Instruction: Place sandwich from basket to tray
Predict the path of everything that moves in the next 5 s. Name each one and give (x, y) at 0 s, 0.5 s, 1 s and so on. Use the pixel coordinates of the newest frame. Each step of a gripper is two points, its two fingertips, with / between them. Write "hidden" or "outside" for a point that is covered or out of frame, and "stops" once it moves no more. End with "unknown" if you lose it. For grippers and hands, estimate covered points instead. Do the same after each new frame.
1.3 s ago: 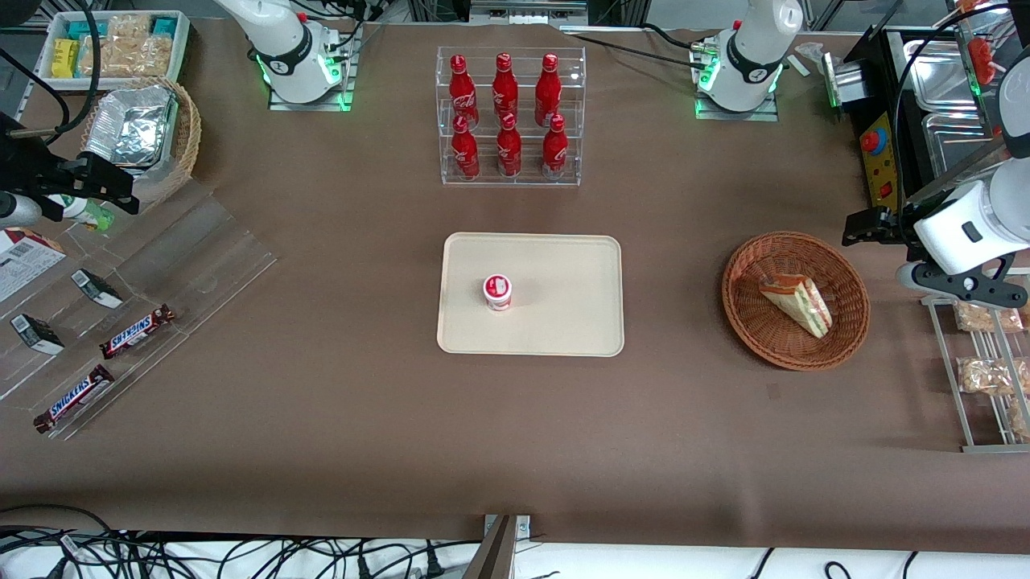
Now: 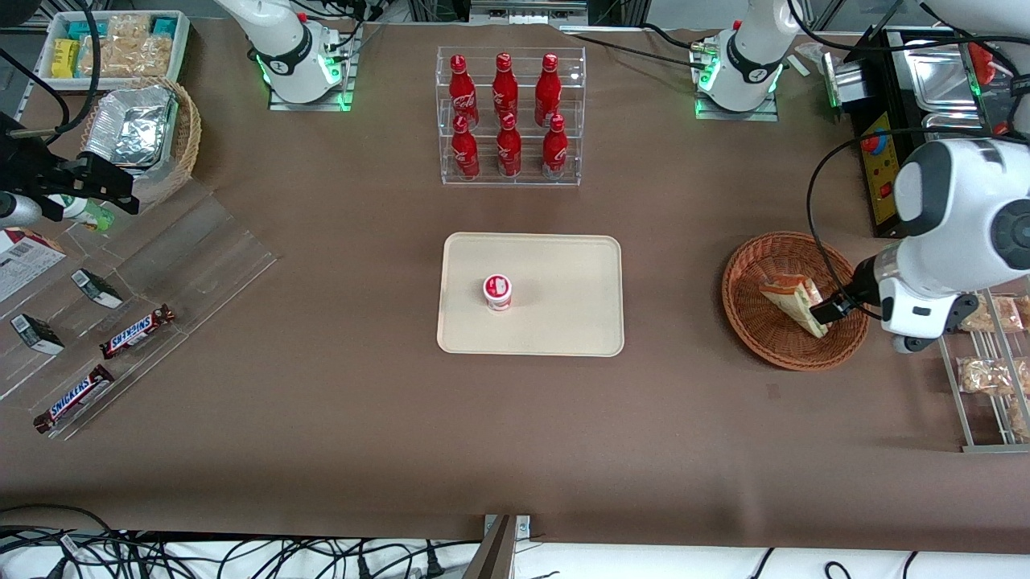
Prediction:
wrapped triangular sandwich: (800, 302) (800, 302) (800, 302) (800, 302) (800, 302) (802, 303) (805, 303) (770, 287) (684, 273) (607, 278) (563, 290)
gripper: (816, 312)/(855, 283) (804, 302)/(836, 270) (803, 304)/(829, 269) (786, 303)/(811, 269) (782, 298)/(810, 266) (787, 296)/(805, 274) (798, 292)/(806, 282) (769, 275)/(778, 267) (678, 248)/(690, 242) (582, 237)/(595, 235) (555, 260)/(566, 258)

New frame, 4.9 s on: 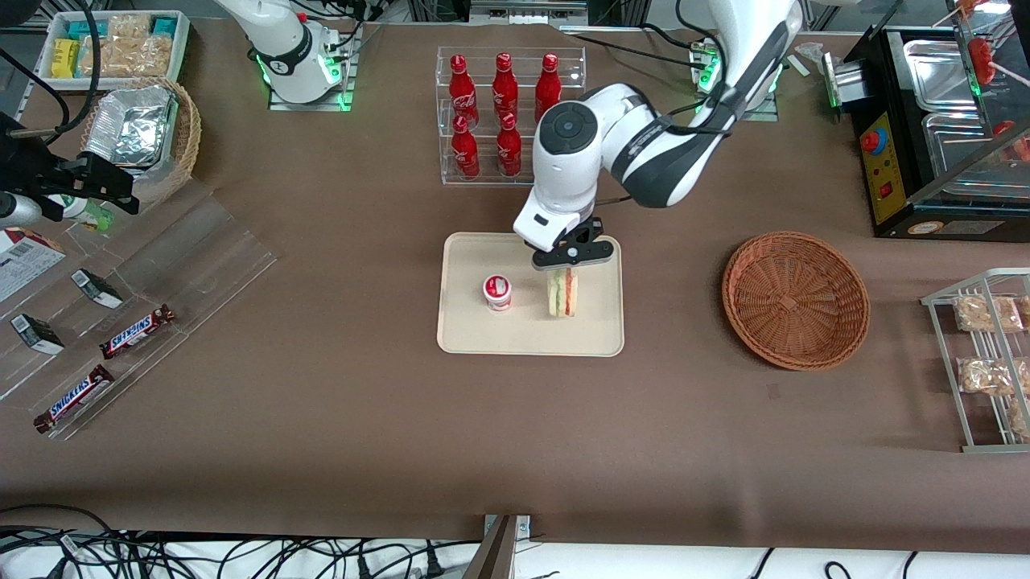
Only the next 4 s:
gripper: (556, 256)/(568, 254) (560, 270)/(572, 268) (564, 273)/(575, 271) (565, 276)/(576, 274) (554, 277)/(585, 271) (545, 278)/(590, 268) (601, 288)/(652, 271) (736, 307)/(793, 295) (823, 305)/(882, 309)

